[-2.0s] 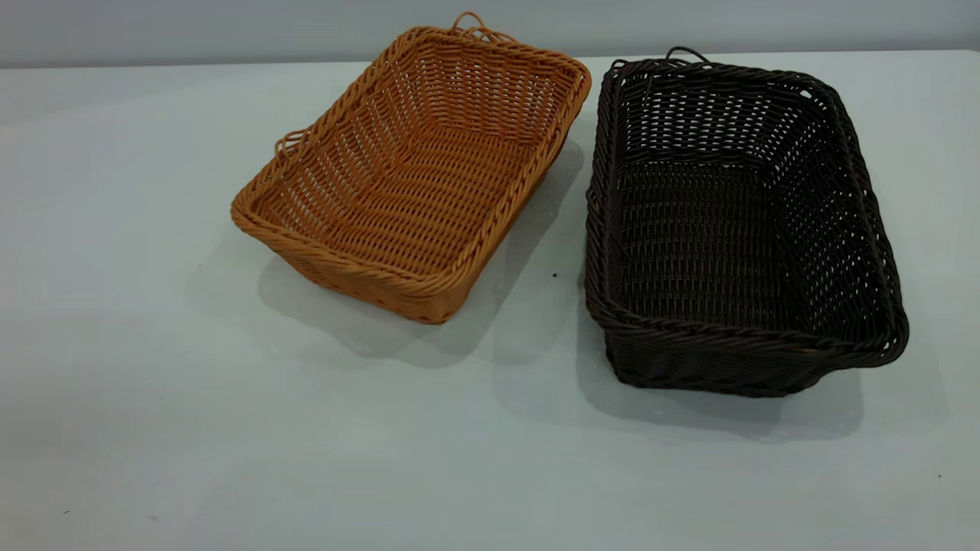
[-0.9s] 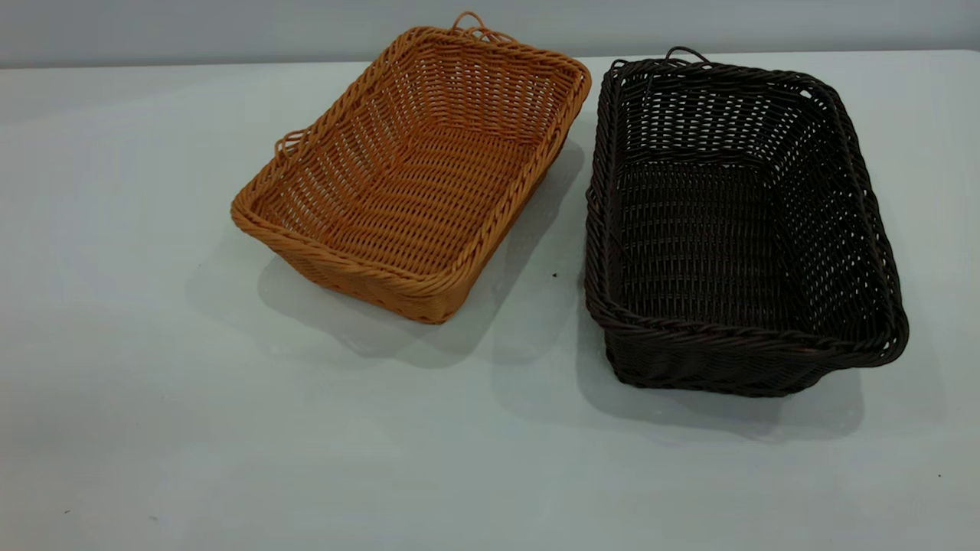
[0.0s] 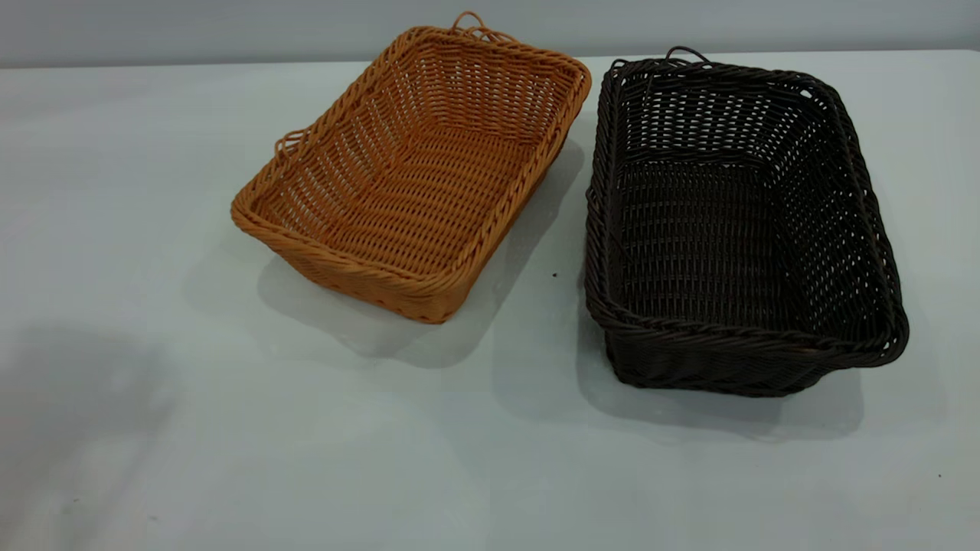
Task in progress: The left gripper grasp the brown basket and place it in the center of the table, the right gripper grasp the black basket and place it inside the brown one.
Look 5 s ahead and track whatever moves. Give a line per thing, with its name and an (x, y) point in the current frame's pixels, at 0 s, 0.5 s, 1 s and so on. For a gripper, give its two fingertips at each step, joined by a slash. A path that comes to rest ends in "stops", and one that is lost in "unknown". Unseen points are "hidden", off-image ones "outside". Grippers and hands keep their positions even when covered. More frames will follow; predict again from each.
brown wicker basket: (416, 176) (416, 176) (416, 176) (416, 176) (421, 83) (416, 55) (410, 28) (416, 131) (531, 248) stops
black wicker basket: (737, 227) (737, 227) (737, 227) (737, 227) (737, 227) (710, 210) (683, 193) (895, 43) (949, 12) (898, 25) (749, 86)
robot's left gripper: outside (207, 73)/(264, 87) (293, 109)/(341, 125) (334, 154)/(358, 163) (355, 11)/(362, 14) outside outside (384, 33)/(388, 39) (531, 153)/(531, 161) (541, 64)/(554, 107) outside
robot's right gripper: outside outside outside outside (782, 187)/(854, 266) (701, 321)/(756, 394) (707, 310)/(726, 336) outside outside outside (934, 88)/(942, 95)

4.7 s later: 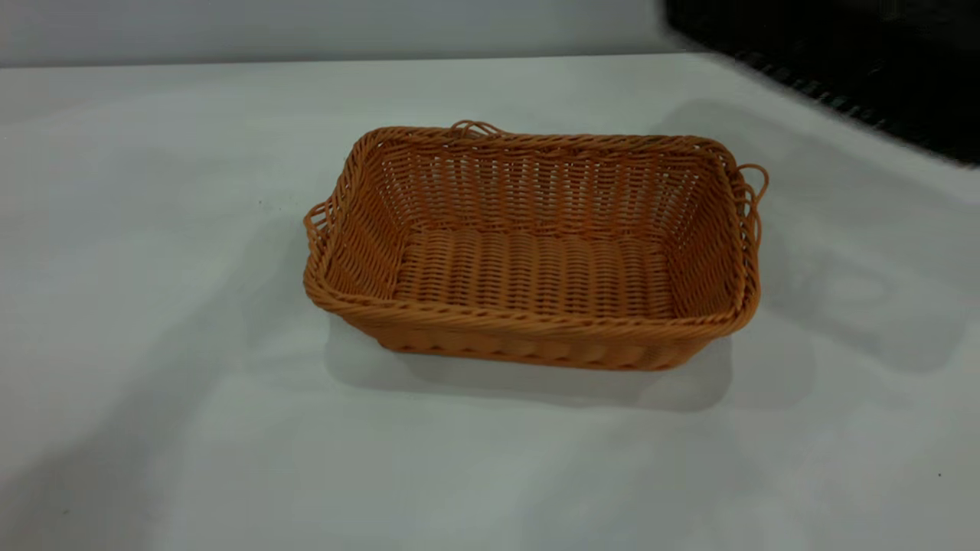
black wicker basket: (865, 34) (659, 126) (551, 183) (551, 194) stops
robot's right gripper: outside (817, 120)/(826, 126) (736, 191)/(745, 196) (721, 192)/(740, 203) outside/(868, 12) outside outside outside outside outside outside

